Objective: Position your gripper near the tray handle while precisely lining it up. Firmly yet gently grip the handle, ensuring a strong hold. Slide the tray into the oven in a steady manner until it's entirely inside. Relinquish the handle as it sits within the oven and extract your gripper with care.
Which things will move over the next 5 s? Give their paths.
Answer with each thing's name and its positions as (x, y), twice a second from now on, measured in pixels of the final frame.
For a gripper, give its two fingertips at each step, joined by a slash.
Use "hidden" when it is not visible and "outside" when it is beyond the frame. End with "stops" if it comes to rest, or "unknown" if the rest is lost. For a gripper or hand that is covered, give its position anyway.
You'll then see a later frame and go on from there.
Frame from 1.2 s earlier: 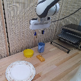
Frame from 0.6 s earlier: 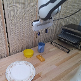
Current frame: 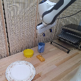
gripper: (50, 32)/(44, 35) (54, 31)/(48, 35) (56, 30)/(51, 35) (60, 32)/(55, 37) (63, 33)/(59, 38) (65, 34)/(61, 39) (66, 35)/(62, 40) (67, 37)/(63, 42) (66, 40)/(65, 42) (66, 41)/(66, 41) (67, 39)/(67, 40)

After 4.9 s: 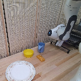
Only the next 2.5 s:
gray metal oven tray: (71, 37) (72, 36) (73, 35) (75, 34) (76, 34) (76, 34)
gripper: (67, 40)/(67, 40) (68, 39)/(68, 40) (70, 39)/(70, 39) (72, 38)/(71, 38) (73, 38)/(73, 38) (73, 37)/(72, 40)

